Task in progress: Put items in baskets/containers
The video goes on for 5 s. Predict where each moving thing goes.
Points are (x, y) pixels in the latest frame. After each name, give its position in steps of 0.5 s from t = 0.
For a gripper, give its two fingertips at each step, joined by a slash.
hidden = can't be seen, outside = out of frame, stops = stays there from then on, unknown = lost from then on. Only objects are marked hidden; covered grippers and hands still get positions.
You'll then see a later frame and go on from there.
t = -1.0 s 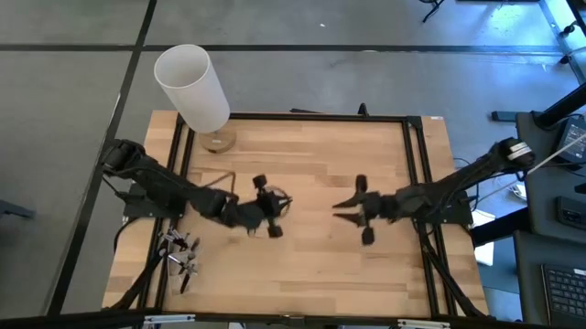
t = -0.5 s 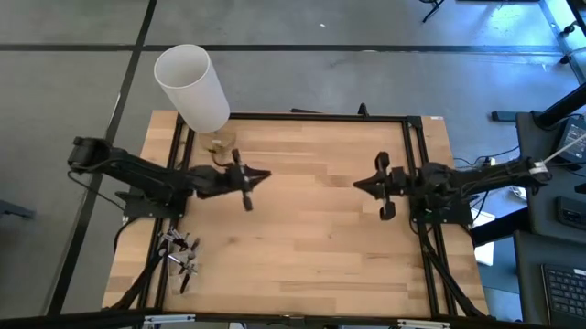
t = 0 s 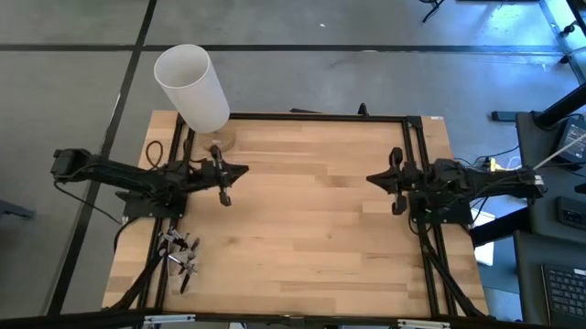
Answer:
robot's left gripper: (249, 167)/(249, 168) (238, 165)/(239, 167) (237, 168)/(237, 170) (234, 171)/(235, 172) stops
robot's right gripper: (364, 181)/(364, 181) (369, 181)/(369, 181) (365, 184)/(365, 184) (365, 186)/(365, 186) (364, 188)/(364, 187) (363, 189)/(363, 189) (362, 186)/(362, 186) (361, 182)/(361, 182) (370, 182)/(370, 182) (371, 193)/(371, 192) (366, 203)/(366, 202)

